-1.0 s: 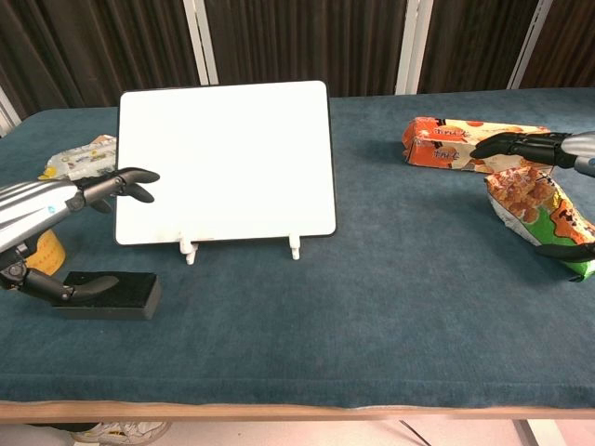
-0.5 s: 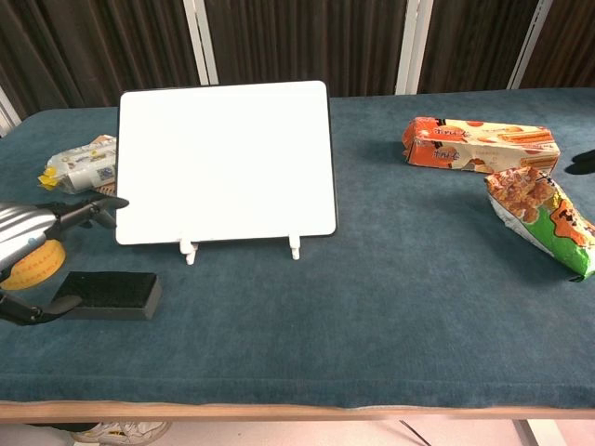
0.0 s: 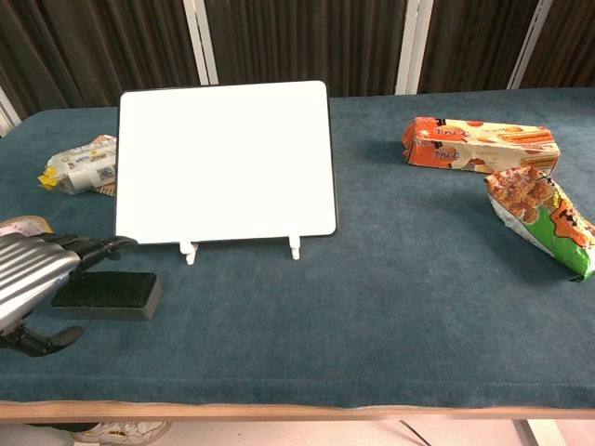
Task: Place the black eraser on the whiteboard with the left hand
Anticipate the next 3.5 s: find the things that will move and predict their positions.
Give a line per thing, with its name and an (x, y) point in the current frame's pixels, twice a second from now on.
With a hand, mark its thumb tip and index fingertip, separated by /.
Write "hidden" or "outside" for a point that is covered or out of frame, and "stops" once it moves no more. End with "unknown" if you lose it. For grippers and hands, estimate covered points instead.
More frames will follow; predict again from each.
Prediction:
black eraser: (107, 295) (107, 295) (104, 228) (144, 146) (192, 134) (197, 145) (196, 153) (195, 156)
left robot hand: (83, 330)/(137, 242) (94, 322)/(133, 270) (97, 257)/(124, 199) (140, 178)/(157, 116) (192, 158)/(206, 109) (194, 168)/(212, 115) (190, 177)/(215, 104) (173, 180)/(201, 89)

